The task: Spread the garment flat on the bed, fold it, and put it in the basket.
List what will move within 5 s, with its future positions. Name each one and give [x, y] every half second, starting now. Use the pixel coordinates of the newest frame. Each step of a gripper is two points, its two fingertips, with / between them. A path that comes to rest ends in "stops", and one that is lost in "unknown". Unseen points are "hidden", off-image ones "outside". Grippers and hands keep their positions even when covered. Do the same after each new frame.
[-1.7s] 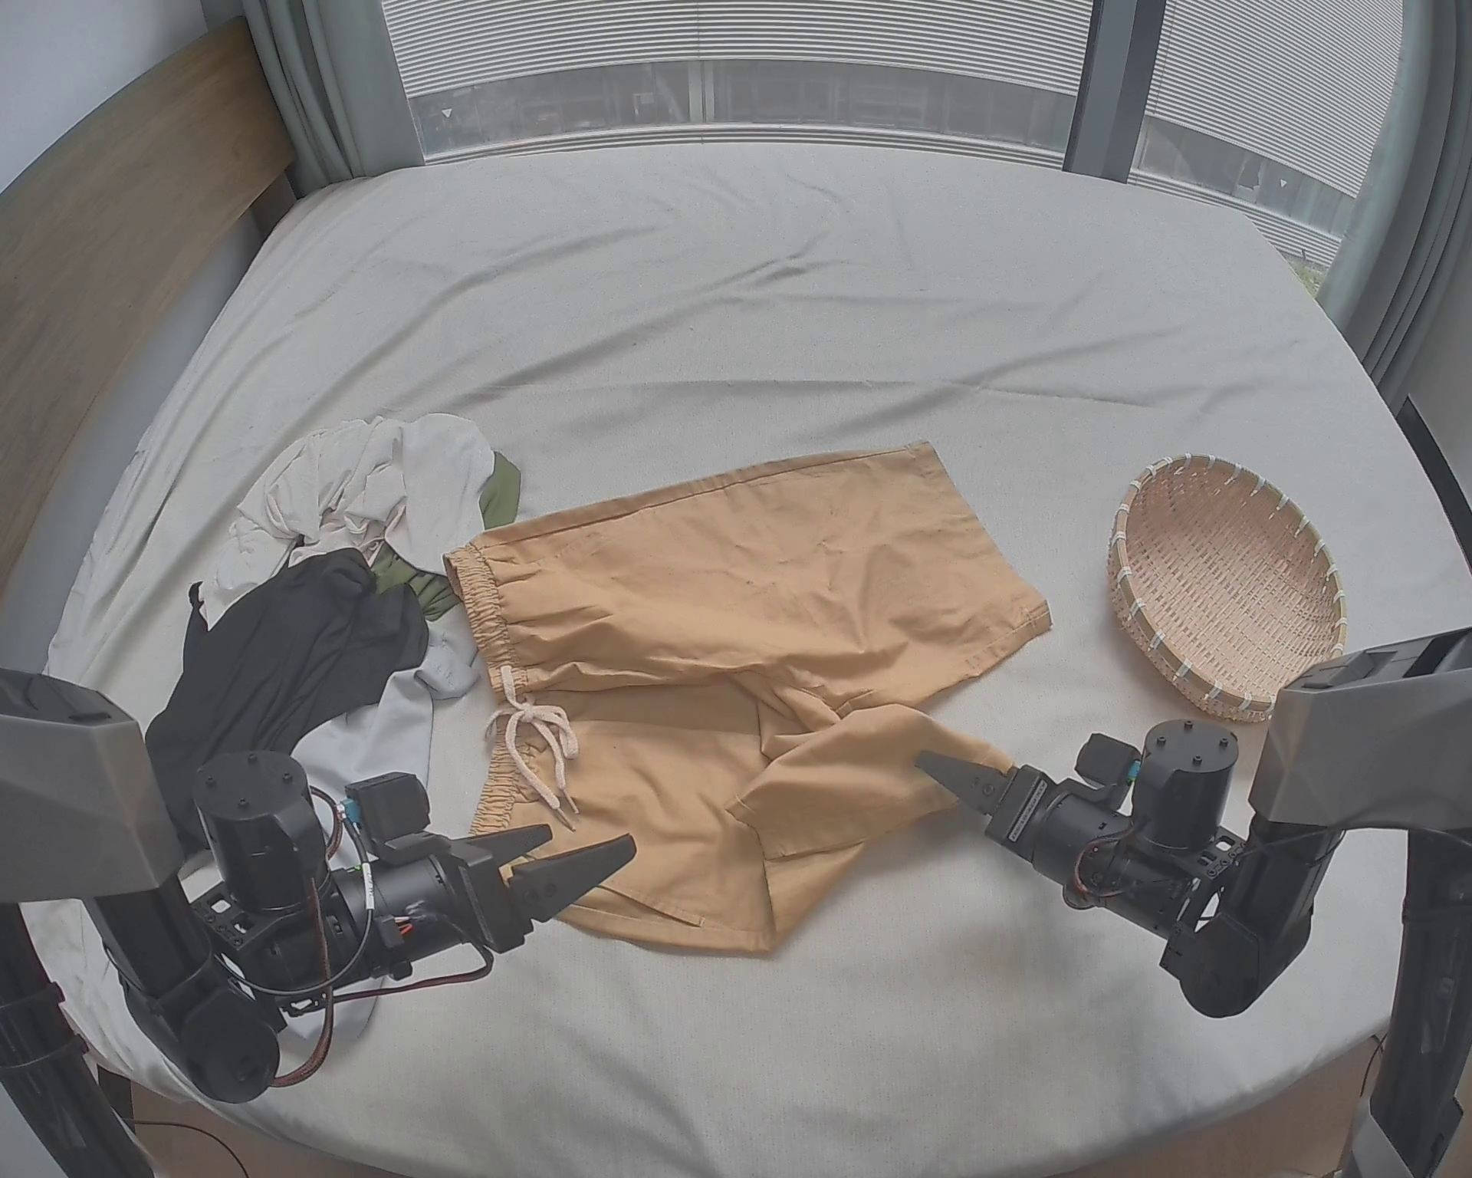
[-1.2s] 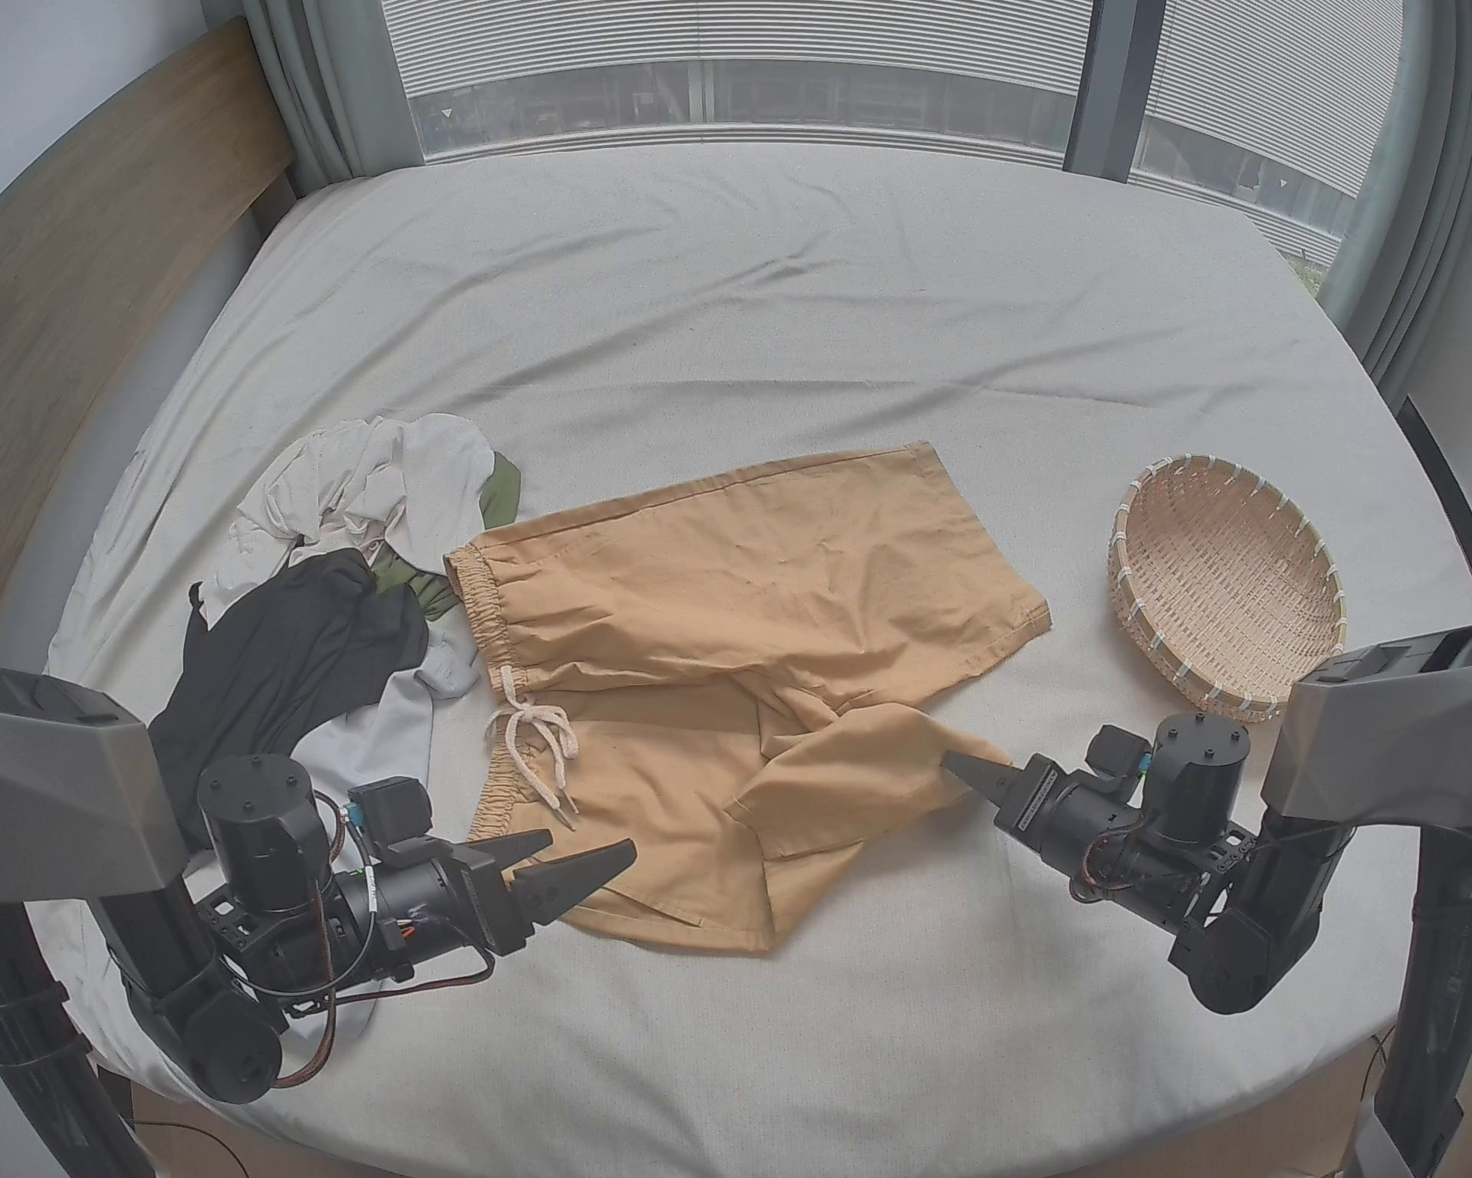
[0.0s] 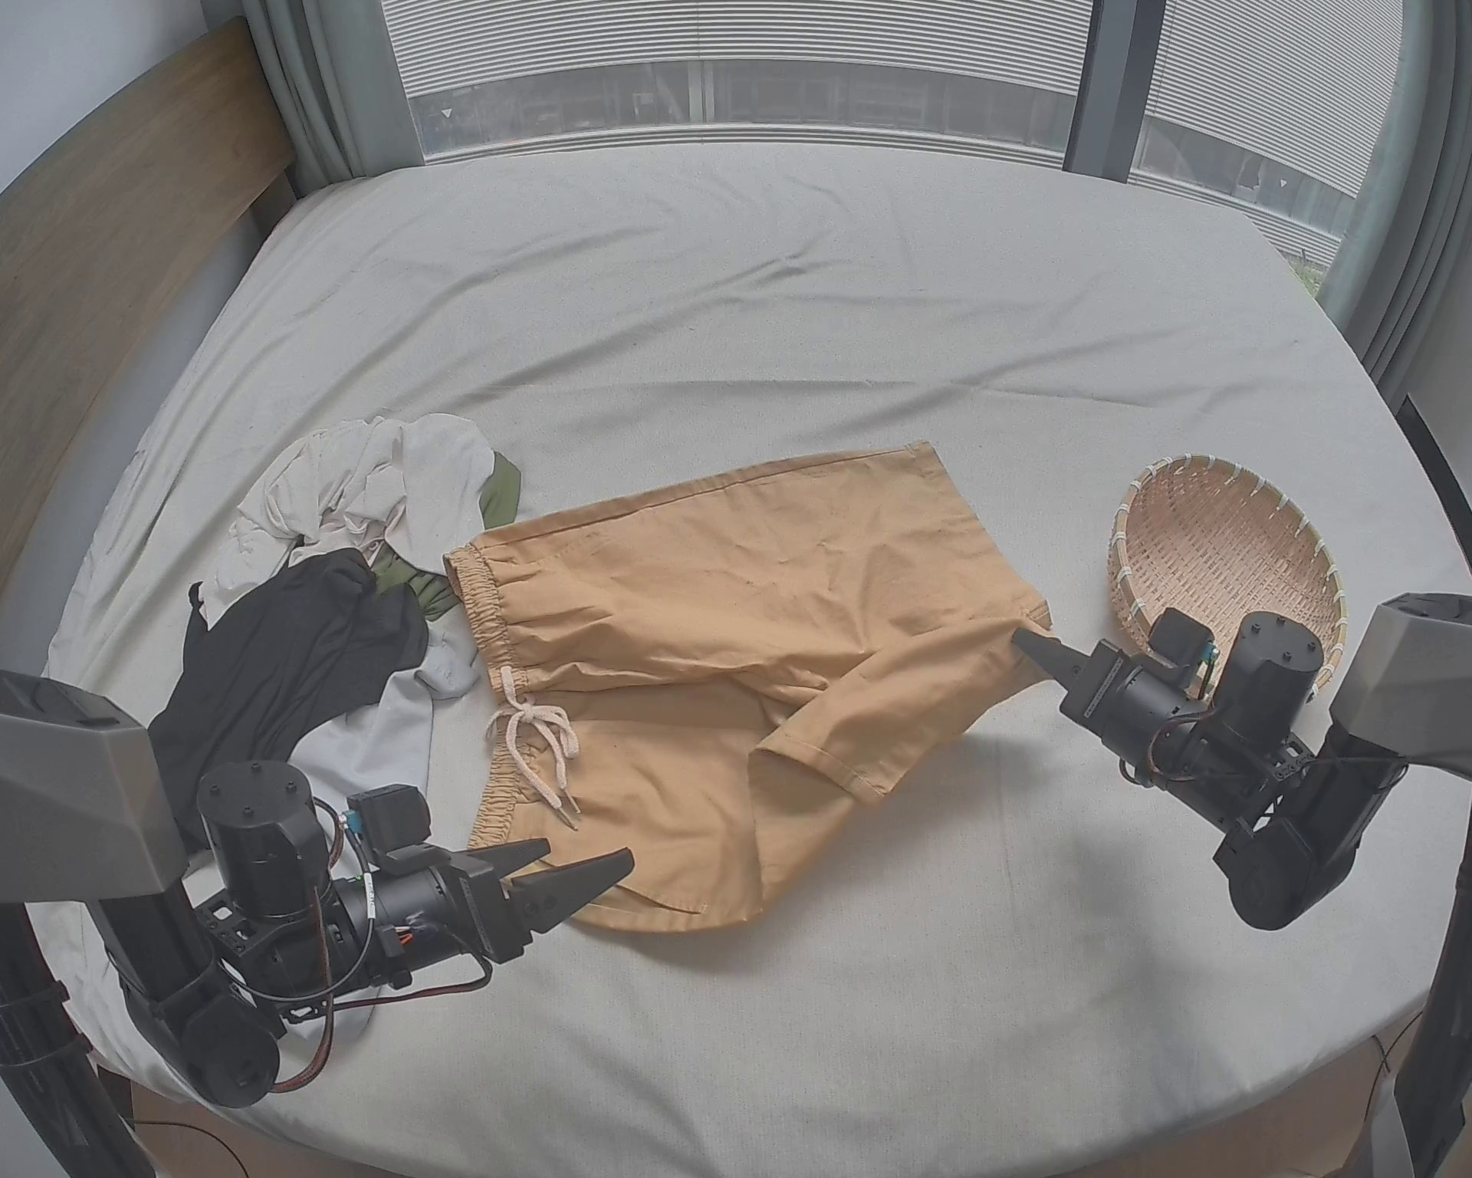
tan drawstring shorts: [729, 670] [742, 688] [754, 706] stops
robot's left gripper: [546, 842]/[626, 857] [546, 847]/[626, 863] [546, 850]/[626, 866] [546, 852]/[626, 868] [542, 853]/[622, 867] [537, 857]/[616, 871] [535, 862]/[615, 877] stops
robot's right gripper: [1025, 633]/[1028, 634] [1051, 679]/[1065, 688] [1015, 719]/[1066, 747] [961, 703]/[1014, 726] [935, 732]/[987, 750] [949, 768]/[992, 783] [1017, 795]/[1049, 815] [1071, 842]/[1110, 858] [1055, 760]/[1096, 793] [974, 829]/[1024, 857] [915, 856]/[969, 876]

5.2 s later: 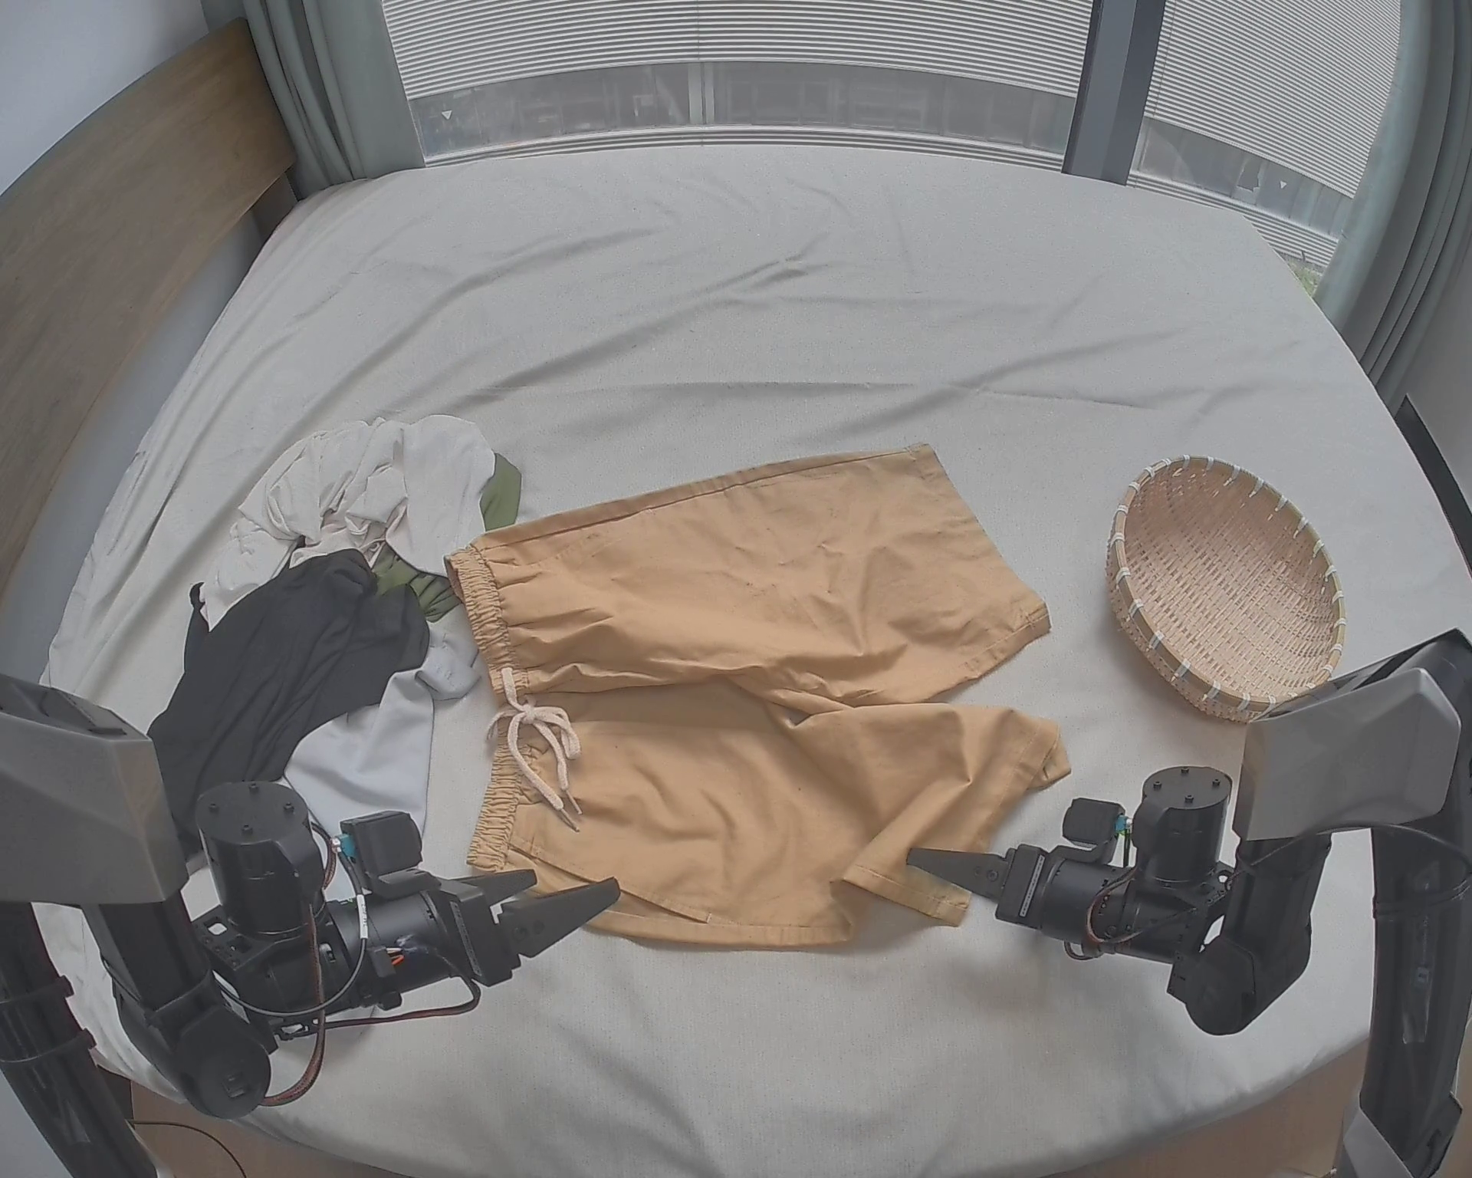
robot's right gripper: [915, 865]/[967, 884] [958, 901]/[962, 902] [1045, 939]/[1048, 940] [1046, 972]/[1052, 972] [1023, 844]/[1077, 873] [1030, 694]/[1072, 742] [1035, 720]/[1075, 771] [999, 737]/[1042, 790] [996, 676]/[1037, 731] [1003, 613]/[1042, 672] [1017, 592]/[1055, 653]

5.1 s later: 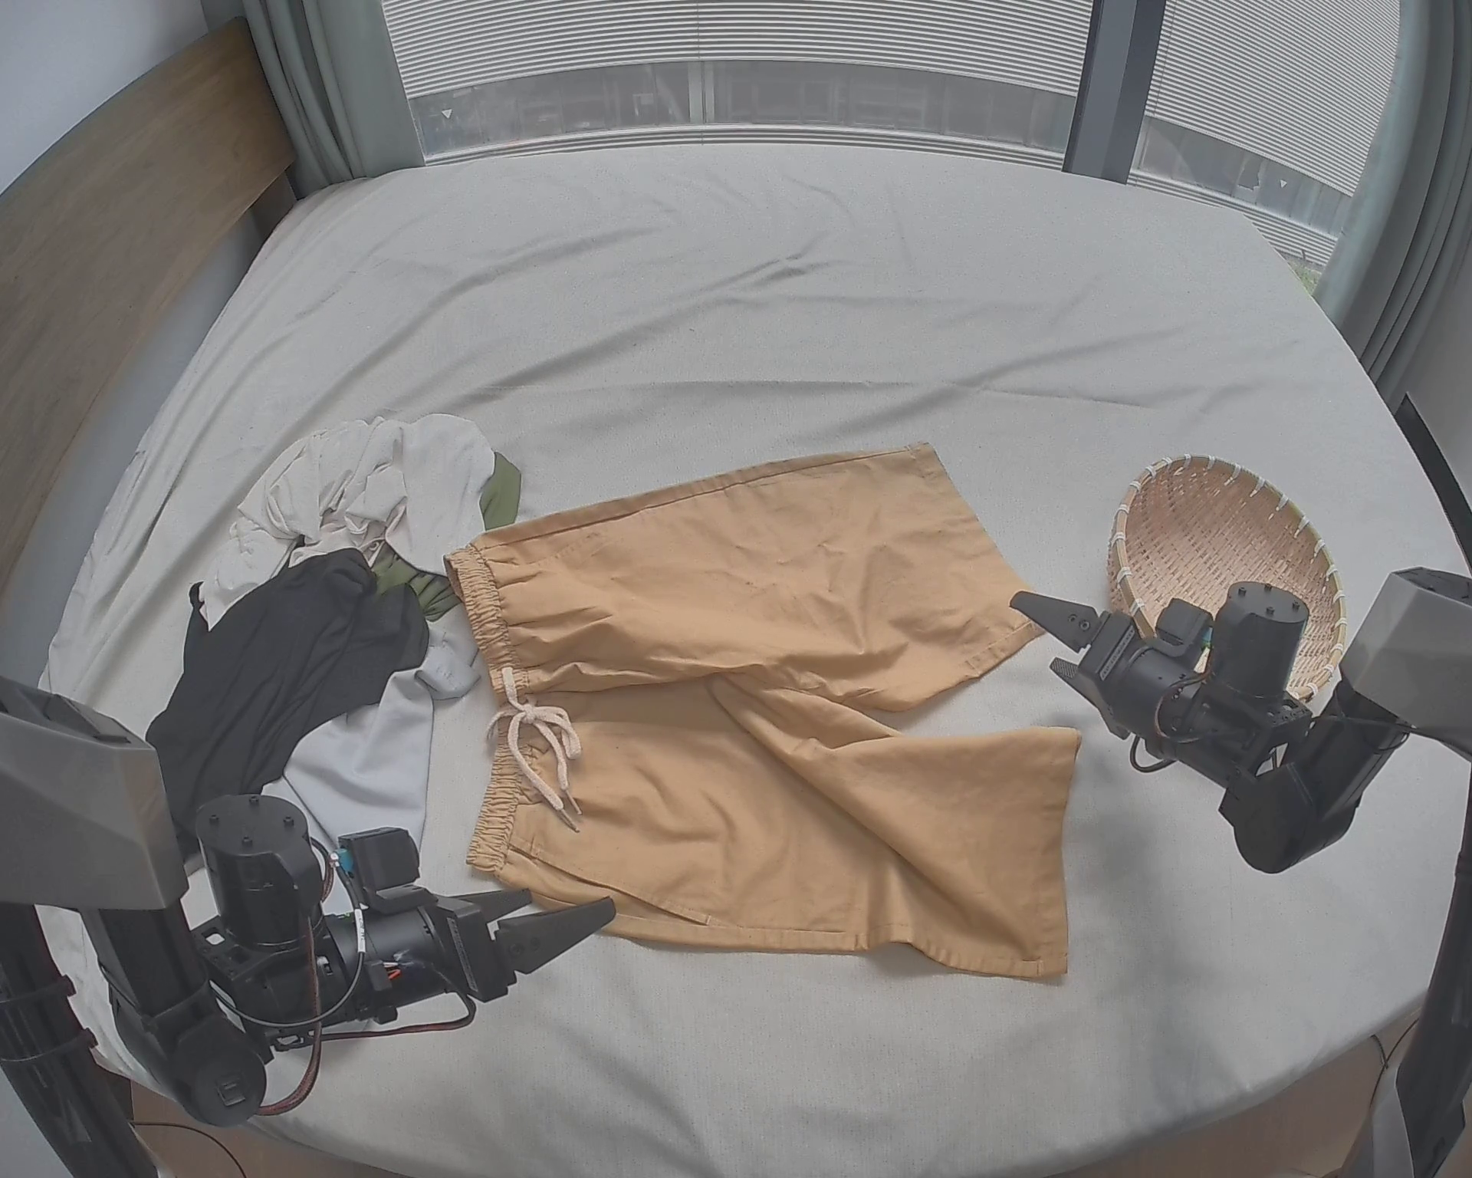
tan drawstring shorts: [768, 722] [768, 722] [768, 722] [768, 722] [768, 723] [766, 726] [764, 729] [764, 731] [764, 742] [764, 767] [764, 778]
robot's left gripper: [528, 893]/[608, 907] [487, 902]/[565, 905] [447, 883]/[518, 869] [458, 852]/[528, 837] [496, 841]/[512, 838] [485, 865]/[490, 864] [479, 880]/[484, 879] [478, 882]/[484, 881] [476, 920]/[481, 920] [457, 964]/[463, 965] [459, 975]/[469, 977]
robot's right gripper: [1024, 602]/[1062, 663] [1076, 678]/[1117, 735] [1050, 731]/[1094, 776] [981, 769]/[1031, 803] [984, 784]/[1034, 817] [1016, 836]/[1075, 854] [1031, 917]/[1100, 931] [1029, 941]/[1050, 944] [1051, 959]/[1055, 960] [1057, 995]/[1061, 996] [1055, 994]/[1065, 994]

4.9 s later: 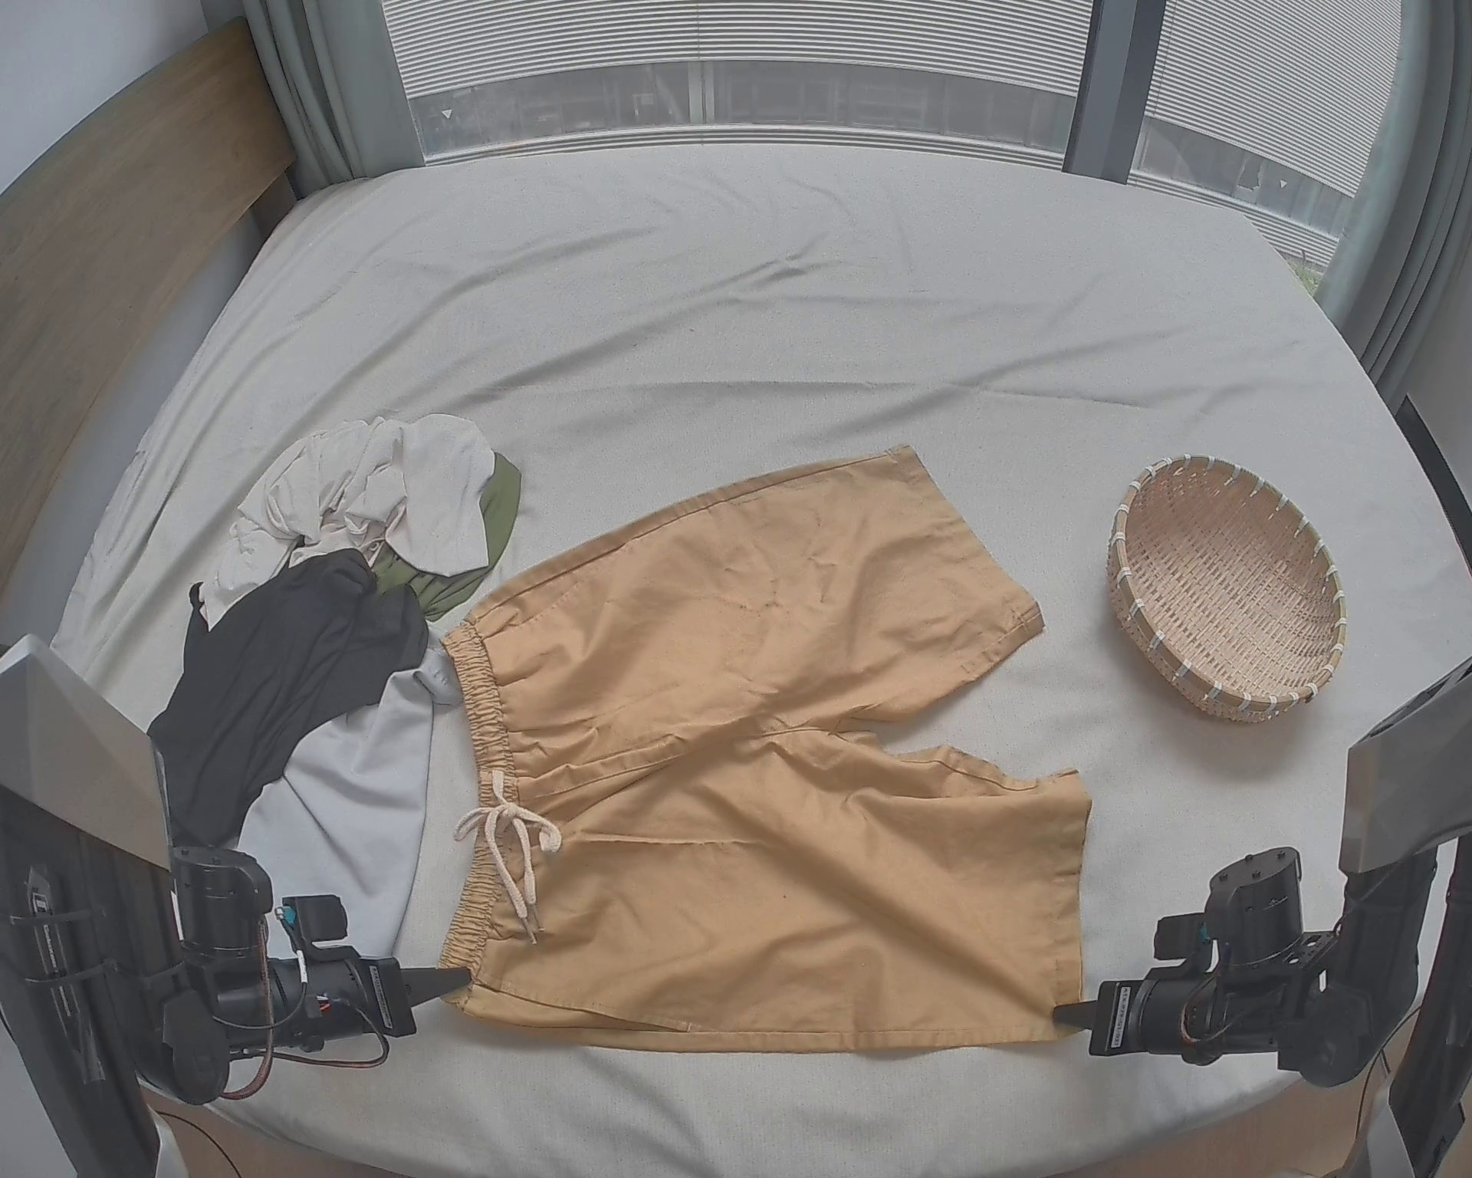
robot's left gripper: [461, 976]/[467, 976] [421, 952]/[486, 964] [428, 870]/[489, 881] [470, 865]/[533, 885] [471, 883]/[534, 903] [470, 890]/[534, 910] [468, 893]/[531, 911] [469, 904]/[533, 923] [465, 908]/[531, 925] [442, 923]/[512, 935] [438, 959]/[510, 965]
robot's right gripper: [1059, 1004]/[1063, 1004] [1032, 925]/[1104, 929] [1056, 776]/[1120, 799] [1037, 746]/[1096, 791] [1016, 695]/[1064, 753] [1016, 689]/[1061, 746] [1042, 730]/[1045, 733] [1064, 662]/[1067, 665] [1062, 647]/[1065, 652] [1047, 638]/[1097, 686] [1047, 731]/[1102, 768]

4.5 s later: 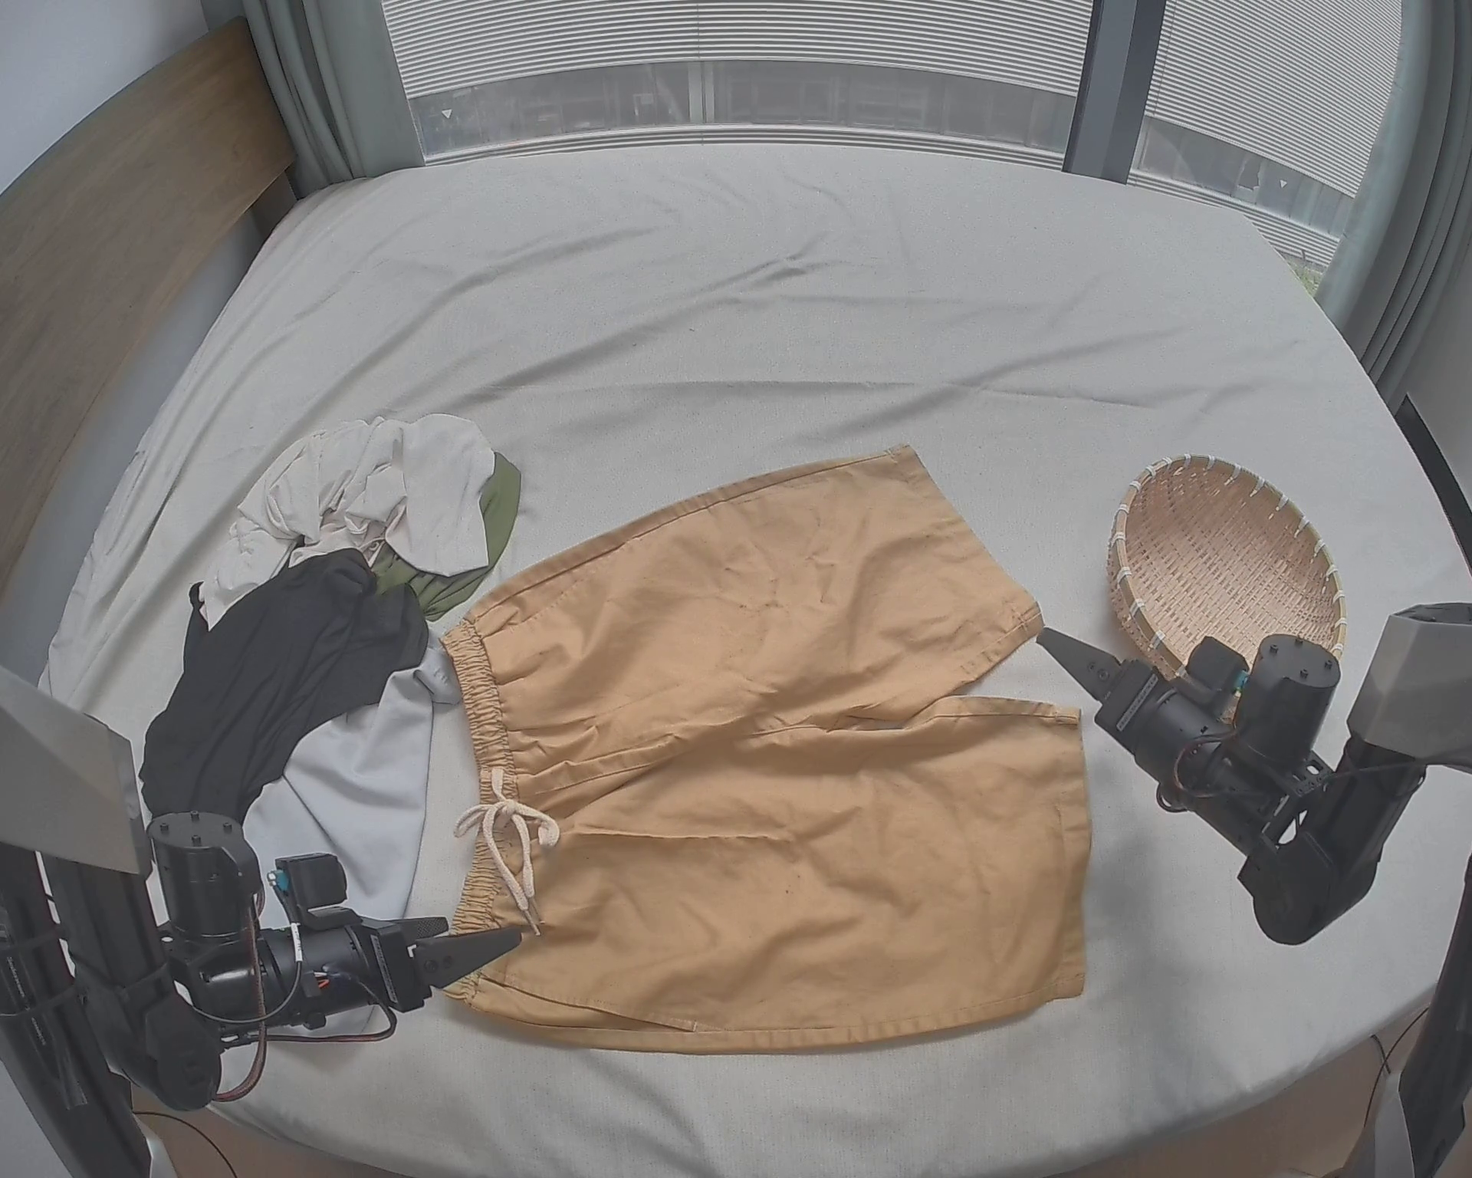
robot's left gripper: [442, 923]/[512, 935] [438, 959]/[510, 965] [470, 973]/[490, 975] [473, 975]/[479, 975] [471, 970]/[476, 970] [471, 966]/[477, 967] [469, 962]/[475, 963] [468, 961]/[474, 961] [467, 960]/[474, 961] [467, 959]/[473, 959] [463, 948]/[469, 949]
robot's right gripper: [1047, 638]/[1097, 686] [1047, 731]/[1102, 768] [1054, 770]/[1112, 800] [1045, 932]/[1119, 944] [1057, 968]/[1061, 969] [1040, 930]/[1112, 944] [1013, 976]/[1090, 986] [1013, 979]/[1085, 995] [1041, 966]/[1059, 970] [1058, 953]/[1061, 954] [1084, 948]/[1088, 949]

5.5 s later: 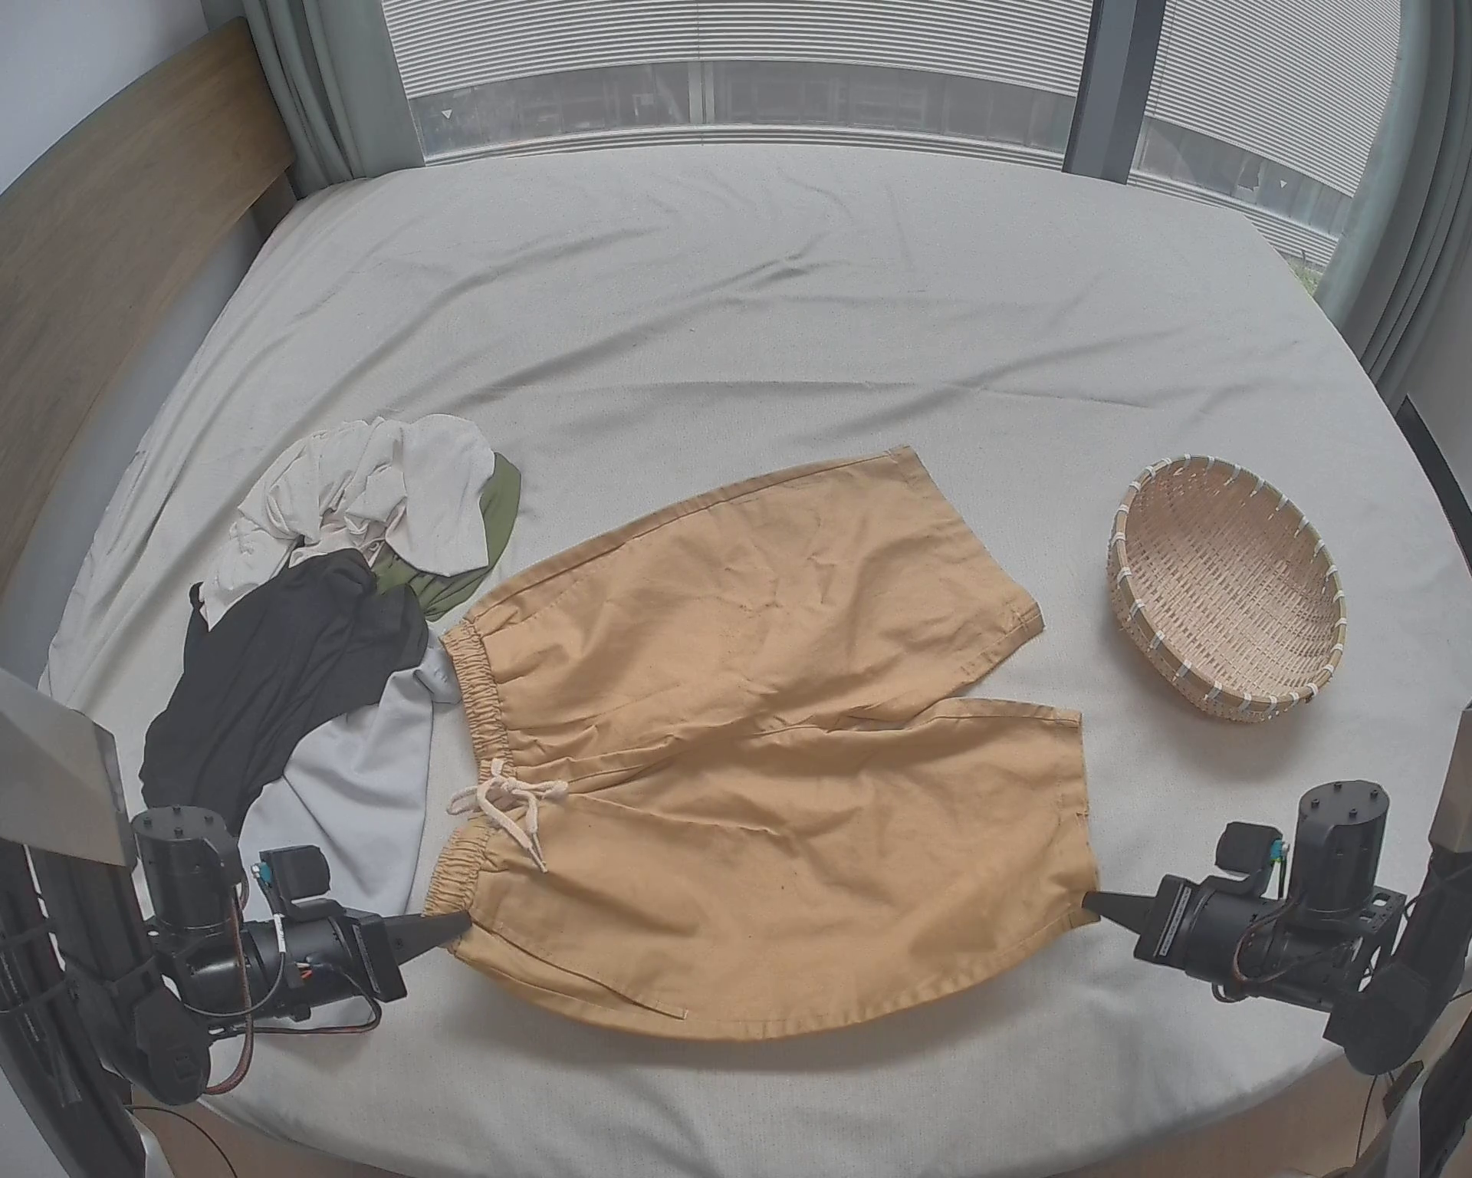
tan drawstring shorts: [766, 757] [753, 703] [753, 651] [759, 620] [757, 611] [749, 614] [745, 621] stops
robot's left gripper: [456, 910]/[461, 911] [421, 797]/[425, 796] [409, 729]/[413, 726] [406, 699]/[410, 696] [413, 702]/[417, 698] [417, 665]/[421, 661] [420, 658]/[464, 601] [427, 684]/[474, 626] [447, 791]/[508, 763] [471, 844]/[547, 849] [480, 859]/[560, 873]
robot's right gripper: [1093, 881]/[1096, 882] [1115, 732]/[1118, 734] [1096, 577]/[1099, 580] [1083, 454]/[1085, 457] [1066, 434]/[1068, 437] [1016, 409]/[1019, 412] [989, 404]/[1026, 441] [987, 518]/[1042, 568] [988, 637]/[1047, 681] [943, 649]/[1006, 690] [932, 637]/[993, 682]

